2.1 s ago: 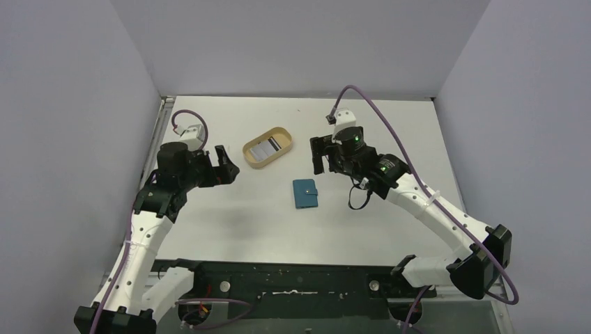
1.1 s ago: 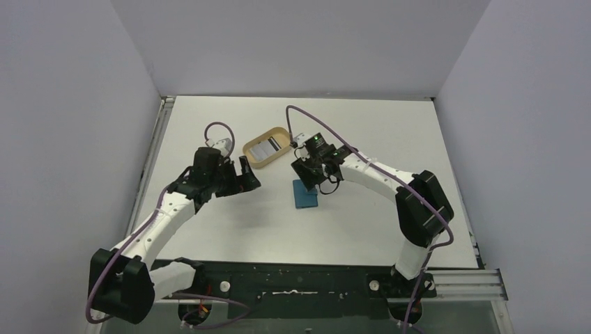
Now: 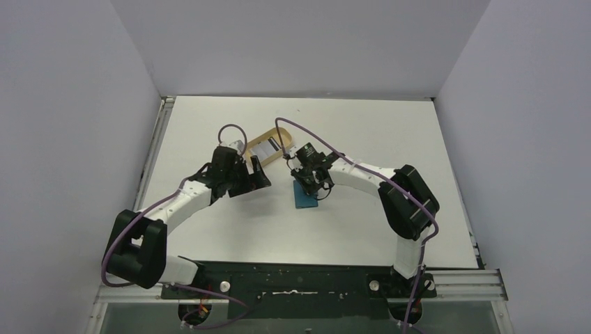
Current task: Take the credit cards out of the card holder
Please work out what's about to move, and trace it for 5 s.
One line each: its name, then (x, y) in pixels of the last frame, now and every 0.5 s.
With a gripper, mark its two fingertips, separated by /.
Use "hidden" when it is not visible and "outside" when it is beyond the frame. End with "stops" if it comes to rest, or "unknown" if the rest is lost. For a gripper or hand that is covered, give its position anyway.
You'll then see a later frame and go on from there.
blue card holder: (306, 194) (306, 196) (308, 195) (320, 194) (331, 190) (348, 184) (352, 182) (345, 182) (342, 182) (340, 182) (336, 180)
robot's left gripper: (250, 189)/(270, 183) (275, 187)/(294, 181) (292, 192)/(305, 186) (292, 187)/(307, 181) (296, 193)/(311, 188) (299, 188)/(314, 183) (297, 190)/(313, 185) (311, 179)/(326, 175) (313, 179)/(329, 176) (295, 181)/(311, 176) (284, 186)/(300, 181)
robot's right gripper: (306, 192)/(308, 191) (310, 194)/(310, 194) (313, 190)/(313, 190) (322, 174)/(322, 174) (337, 174)/(337, 174) (373, 170)/(373, 170) (378, 183)/(398, 192) (361, 172)/(382, 180) (334, 170)/(357, 172) (326, 187)/(350, 184) (331, 183)/(341, 182)

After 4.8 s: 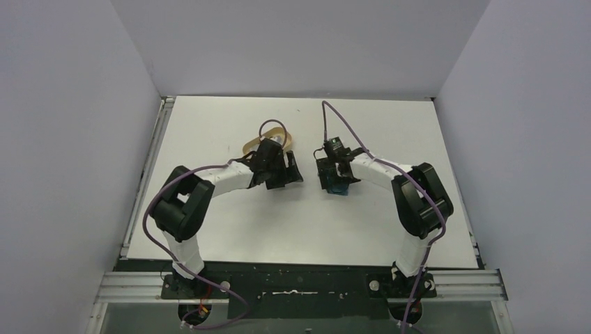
blue card holder: (339, 182) (330, 178) (321, 174) (319, 170) (318, 170) (318, 170) (316, 172) (310, 179) (307, 191) stops
silver credit card: hidden hidden (314, 174) (312, 170) (311, 170) (311, 171) (310, 171) (301, 177) (300, 190) stops
robot's left gripper: (286, 184)/(302, 179) (286, 190)/(301, 184) (290, 192)/(301, 182) (297, 179)/(301, 170) (300, 170)/(304, 162) (306, 168)/(306, 167) (306, 167)/(306, 167) (295, 172)/(295, 172) (293, 190)/(293, 190) stops
robot's right gripper: (327, 186)/(346, 183) (326, 186)/(327, 186) (322, 181)/(324, 181) (322, 168)/(323, 169) (322, 170)/(323, 170) (322, 171)/(323, 171) (321, 172)/(325, 174) (329, 169)/(347, 174) (310, 167)/(325, 169) (300, 181)/(312, 187) (298, 181)/(308, 187)

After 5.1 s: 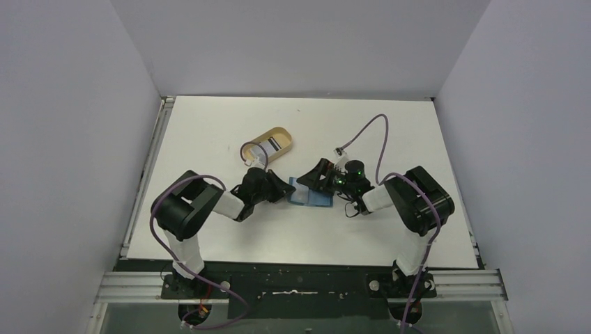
blue card holder: (310, 193) (312, 192) (312, 193) (311, 193) (309, 193) (303, 191) (295, 186) (295, 188) (296, 189) (294, 194) (294, 201)
silver credit card: (300, 191) (302, 191) (302, 192) (301, 192) (299, 192) (293, 191) (287, 187) (286, 187) (287, 187) (286, 189) (287, 196)
robot's left gripper: (294, 189)/(294, 189) (295, 190)/(295, 190) (294, 191)/(294, 191) (293, 193)/(293, 193) (291, 193)/(291, 193) (287, 192)/(287, 192) (281, 187)/(281, 187) (281, 188)/(281, 188) (281, 187)/(281, 187) (282, 184)/(282, 184) (286, 193)/(286, 193)
robot's right gripper: (297, 181)/(308, 187) (294, 180)/(309, 186) (291, 182)/(310, 188) (292, 189)/(314, 193) (285, 187)/(306, 193) (283, 182)/(299, 190) (284, 178)/(291, 185) (280, 183)/(292, 189) (276, 189)/(291, 193) (266, 196)/(273, 202) (275, 202)/(281, 208)

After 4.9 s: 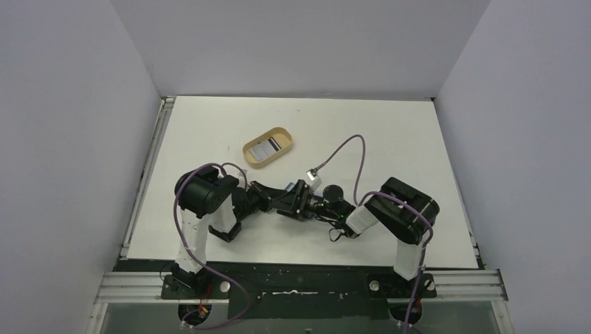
blue card holder: (294, 200) (294, 205) (293, 209) (291, 209) (291, 210) (292, 210) (290, 210) (290, 210) (291, 213) stops
silver credit card: (287, 196) (286, 200) (285, 203) (283, 203) (283, 204) (283, 206) (281, 207) (280, 207) (281, 209) (283, 211) (287, 213)
robot's left gripper: (286, 192)/(286, 192) (281, 195)/(281, 195) (278, 197)/(278, 196) (273, 195)/(275, 192) (276, 195)/(276, 195) (274, 199)/(274, 199) (274, 199)/(274, 199) stops
robot's right gripper: (271, 204)/(277, 210) (289, 194)/(302, 199) (280, 208)/(294, 211) (278, 207)/(291, 211) (279, 207)/(292, 211) (279, 201)/(294, 210) (273, 198)/(289, 209) (272, 197)/(283, 208) (275, 206)/(280, 211) (280, 208)/(284, 211) (289, 215)/(291, 217)

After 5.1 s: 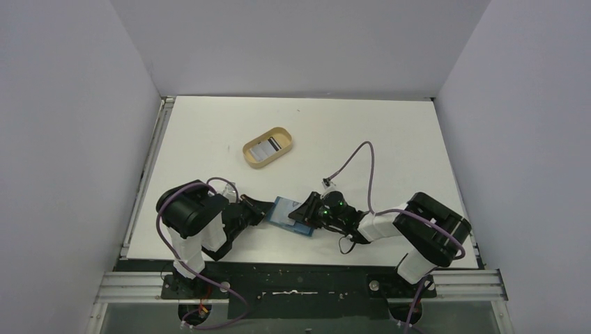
blue card holder: (291, 216) (292, 217) (289, 217) (277, 217) (275, 220) (277, 217) (280, 212) (282, 210) (286, 209) (287, 212) (284, 222)
silver credit card: (287, 213) (299, 211) (294, 172) (270, 140) (276, 137) (277, 135) (272, 139) (268, 148) stops
robot's left gripper: (273, 204)/(273, 204) (273, 204)/(273, 204) (270, 204)/(270, 204) (258, 200)/(258, 200) (253, 207)/(253, 207) (254, 205)/(254, 205) (258, 198)/(258, 198) (259, 197)/(259, 197) (267, 189)/(267, 189) (268, 190)/(268, 190) (258, 207)/(258, 207)
robot's right gripper: (290, 216)/(292, 218) (300, 219)/(300, 219) (304, 173)/(304, 173) (276, 142)/(276, 142) (281, 140)/(281, 140) (280, 135)/(280, 135) (277, 140)/(277, 140) (278, 130)/(288, 131) (278, 157)/(291, 154) (281, 204)/(296, 203) (276, 212)/(290, 210)

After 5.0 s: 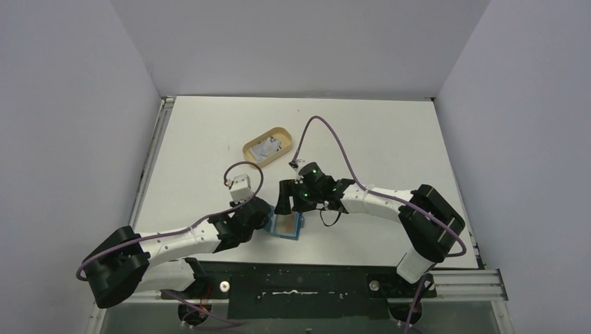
robot's right gripper: (276, 211)/(290, 210) (278, 213)/(293, 212) (281, 224)/(297, 222) (270, 228)/(286, 225) (275, 211)/(291, 210) (283, 207)/(300, 207) (280, 209)/(296, 210) (270, 207)/(286, 206) (269, 214)/(284, 215) (265, 213)/(278, 217) (261, 216)/(268, 220)

